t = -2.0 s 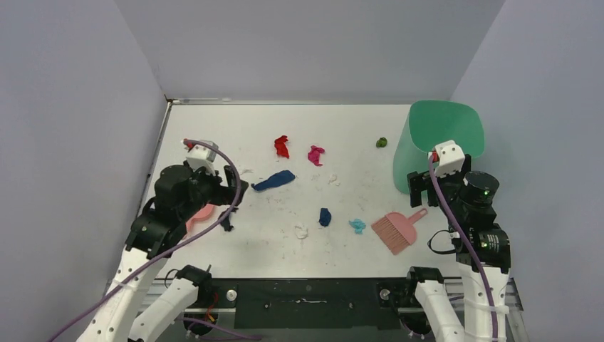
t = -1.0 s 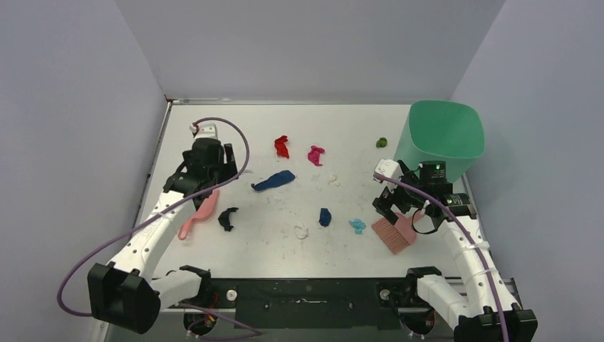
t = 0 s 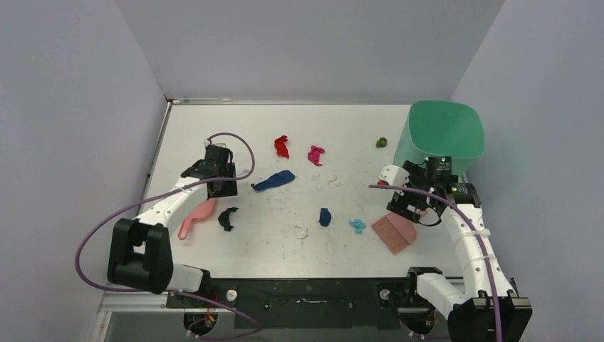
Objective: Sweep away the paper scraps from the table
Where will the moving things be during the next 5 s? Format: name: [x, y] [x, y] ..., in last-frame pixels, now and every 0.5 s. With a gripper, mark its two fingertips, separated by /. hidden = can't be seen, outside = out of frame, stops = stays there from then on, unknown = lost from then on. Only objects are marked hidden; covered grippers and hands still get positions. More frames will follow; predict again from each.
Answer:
pink hand brush: [397, 231] [397, 231] [397, 231] [396, 233] [392, 234] [385, 232] [379, 237] stops
light blue paper scrap: [358, 226] [358, 226] [358, 226] [358, 226] [357, 225] [353, 224] [347, 226] [343, 227] [343, 226] [343, 226] hidden
robot's left gripper: [210, 194]/[229, 192] [218, 184]/[238, 184] [223, 184]/[242, 184] [225, 184]/[245, 184] [228, 185]/[247, 185] [236, 185]/[254, 186] [283, 192]/[299, 195] [310, 215]/[326, 220] [314, 218]/[330, 221] [334, 228]/[349, 229] [347, 232]/[360, 231]
robot's right gripper: [403, 210]/[414, 182] [431, 235]/[426, 207] [425, 225]/[416, 200] [413, 220]/[407, 205] [407, 223]/[404, 214] [403, 228]/[401, 221] [401, 234]/[399, 227] [398, 243]/[395, 229] [397, 235]/[396, 229] stops

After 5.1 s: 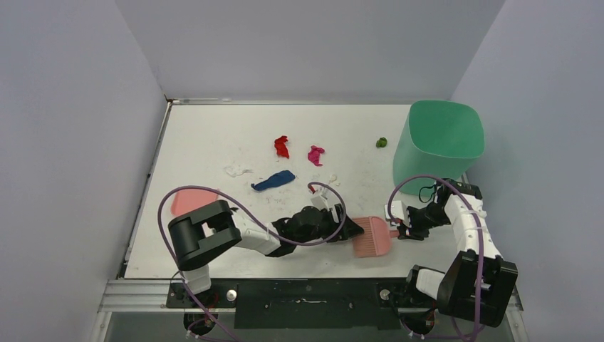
pink hand brush: [375, 236] [368, 237] [355, 236] [345, 230] [338, 213] [338, 199] [342, 199] [345, 205] [343, 212] [337, 207] [334, 190]
robot's left gripper: [351, 231]/[363, 230] [361, 231]/[363, 231] [352, 229]/[353, 230] [344, 227]/[345, 228] [330, 207]/[340, 220] [298, 204]/[312, 216] [329, 200]/[338, 207] [336, 210]/[338, 213] [331, 219]/[333, 222] [330, 216]/[333, 221] [284, 203]/[299, 213]
robot's right gripper: [398, 236]/[397, 229] [395, 236]/[394, 229] [379, 232]/[376, 200] [353, 228]/[350, 209] [347, 219]/[347, 215] [356, 190]/[356, 188] [358, 198]/[357, 195] [361, 202]/[359, 182] [348, 215]/[344, 186] [335, 220]/[334, 216] [334, 182]/[334, 179]

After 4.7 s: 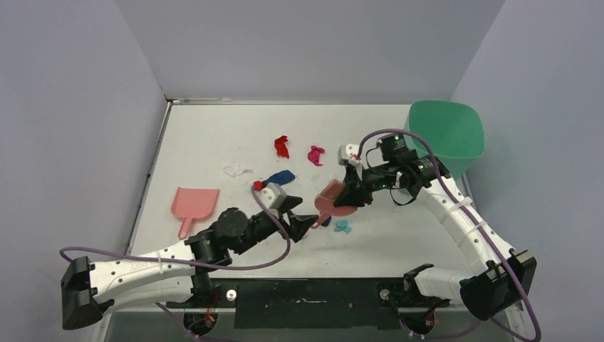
pink hand brush: [334, 200] [335, 181] [335, 172] [334, 173] [332, 173] [240, 158] [161, 168] [141, 177] stops
pink dustpan: [193, 207] [193, 207] [193, 207] [193, 207] [193, 207] [193, 207] [193, 207] [193, 207] [196, 208] [199, 212] [216, 195]
robot's left gripper: [303, 199]/[318, 215] [289, 200]/[301, 208] [292, 187]/[299, 193] [300, 187]/[304, 191] [301, 189]/[302, 190] [224, 168]/[226, 168] [147, 194]/[149, 192] [133, 200]/[135, 198] [131, 200]/[133, 198] [134, 200]/[136, 197] [125, 200]/[127, 198]
robot's right gripper: [334, 203]/[333, 199] [331, 169]/[332, 167] [331, 171]/[331, 169] [332, 172]/[332, 171] [332, 174]/[332, 170] [315, 169]/[326, 156] [247, 195]/[260, 180] [200, 207]/[219, 196] [210, 204]/[227, 198] [217, 202]/[220, 202] [219, 191]/[221, 190]

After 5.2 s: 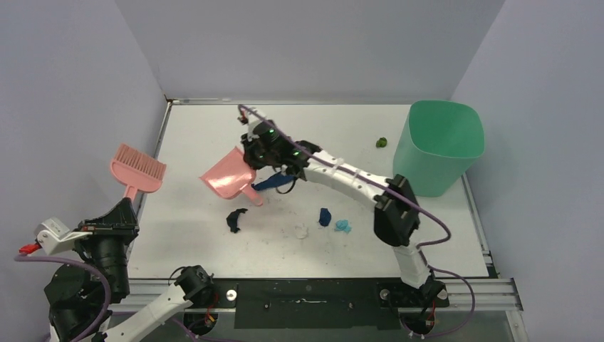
pink hand brush: [137, 173] [184, 162] [222, 186] [206, 196] [214, 220] [221, 227] [223, 222] stops
pink dustpan: [231, 176] [336, 196] [401, 223] [413, 226] [403, 230] [386, 234] [374, 237] [374, 237] [373, 236] [375, 234] [384, 232]
robot's left gripper: [125, 198]/[127, 196] [168, 181]/[171, 180] [212, 189]/[216, 189] [193, 194]/[197, 194] [214, 219]/[217, 220] [219, 216]/[222, 216] [221, 212]/[225, 213] [224, 208]/[227, 208] [219, 206]/[222, 206] [223, 198]/[226, 199] [226, 204]/[229, 205]
robot's right gripper: [244, 160]/[246, 159] [337, 173]/[338, 171] [398, 200]/[399, 198] [404, 203]/[404, 201] [398, 208]/[398, 205] [371, 208]/[371, 204] [379, 221]/[381, 203] [405, 234]/[400, 213] [405, 230]/[399, 212] [408, 229]/[406, 221] [418, 229]/[417, 221]

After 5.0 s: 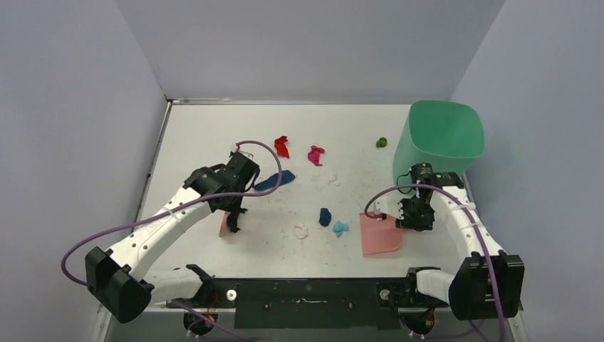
pink hand brush: [226, 219] [255, 215] [305, 208] [308, 198] [276, 164] hidden [264, 177] [304, 196] [317, 191] [309, 172] [280, 171]
pink dustpan: [384, 232] [362, 229] [347, 226] [346, 224] [353, 225] [354, 228] [349, 228] [340, 225] [333, 213] [330, 201] [327, 183]
black paper scrap: [235, 219] [262, 217] [318, 217] [338, 221] [342, 220] [343, 224] [338, 223] [332, 220] [332, 211] [329, 200] [324, 186]
long blue paper scrap: [274, 180] [274, 180] hidden hidden [274, 180] [274, 180] [289, 184] [321, 192] [334, 190] [335, 181] [331, 165]
small dark blue paper scrap: [325, 217] [324, 217] [331, 217] [351, 221] [357, 221] [357, 225] [353, 226] [345, 223] [344, 212] [341, 200] [338, 185]
light blue paper scrap: [340, 228] [336, 228] [332, 229] [343, 234] [349, 236] [351, 240] [345, 240] [338, 236] [337, 223] [338, 212] [335, 197]
small white paper scrap: [301, 231] [302, 232] [305, 230] [308, 222] [308, 221] [308, 221] [308, 221] [312, 223] [320, 222] [319, 214] [316, 199]
long white paper scrap: hidden hidden hidden hidden hidden [237, 171] [261, 182] [312, 205] [329, 204] [332, 194] [331, 179]
robot's left gripper: [226, 204]/[229, 205] [257, 202]/[260, 203] [304, 201]/[307, 202] [307, 187]/[310, 187] [266, 152]/[270, 153] [242, 148]/[244, 149] [264, 163]/[266, 164] [301, 183]/[303, 185] [311, 189]/[313, 190] [295, 166]/[298, 167] [252, 168]/[256, 169]
robot's right gripper: [418, 229]/[417, 221] [392, 229]/[391, 222] [378, 228]/[378, 221] [381, 226]/[382, 219] [389, 232]/[390, 224] [389, 235]/[390, 228] [385, 238]/[387, 231] [374, 234]/[376, 227] [366, 225]/[368, 219] [365, 214]/[368, 207] [365, 208]/[368, 201]

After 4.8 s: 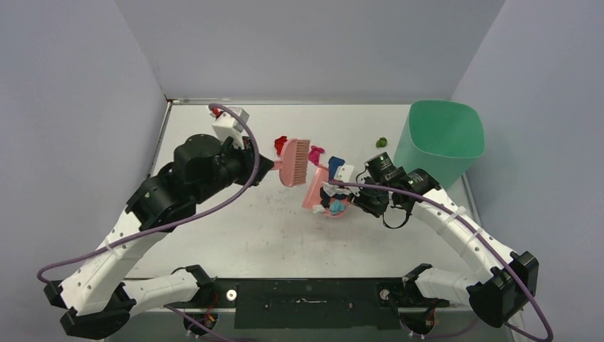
pink hand brush: [291, 162] [267, 182] [262, 193] [264, 199] [267, 204] [266, 209] [267, 211] [268, 209] [268, 207] [294, 185] [348, 135]
pink dustpan: [329, 193] [324, 170] [334, 153] [355, 139] [396, 115] [436, 112] [452, 107] [463, 118] [476, 117] [464, 73] [425, 80]
black paper scrap: [327, 196] [320, 174] [330, 157] [351, 140] [391, 116] [434, 111] [453, 109] hidden hidden hidden hidden
long blue paper scrap: [334, 173] [327, 155] [339, 141] [362, 128] [406, 107] [449, 105] [474, 93] hidden hidden hidden hidden
small dark blue paper scrap: [340, 195] [335, 174] [346, 156] [369, 142] [409, 120] [449, 115] [464, 111] hidden hidden hidden hidden
light blue paper scrap: [337, 207] [333, 186] [343, 172] [363, 158] [399, 135] [438, 130] [457, 126] hidden hidden hidden hidden
small white paper scrap: [318, 208] [314, 188] [325, 172] [344, 157] [381, 129] [421, 121] [440, 121] hidden hidden hidden hidden
long white paper scrap: [332, 189] [329, 168] [340, 160] [360, 151] [397, 128] [436, 123] [454, 119] hidden hidden hidden hidden
robot's left gripper: [269, 161]/[273, 162] [246, 183]/[249, 183] [245, 192]/[248, 193] [249, 197]/[252, 198] [254, 201]/[256, 202] [253, 206]/[256, 207] [254, 207]/[256, 208] [254, 206]/[257, 207] [254, 205]/[256, 205] [276, 183]/[279, 184] [331, 134]/[333, 133]
robot's right gripper: [365, 209]/[368, 202] [361, 190]/[363, 182] [375, 167]/[378, 159] [391, 164]/[395, 156] [426, 147]/[433, 141] [464, 144]/[472, 139] [489, 135]/[497, 129] [480, 136]/[483, 127] [511, 118]/[511, 108] [502, 98]/[509, 89] [451, 117]/[461, 110]

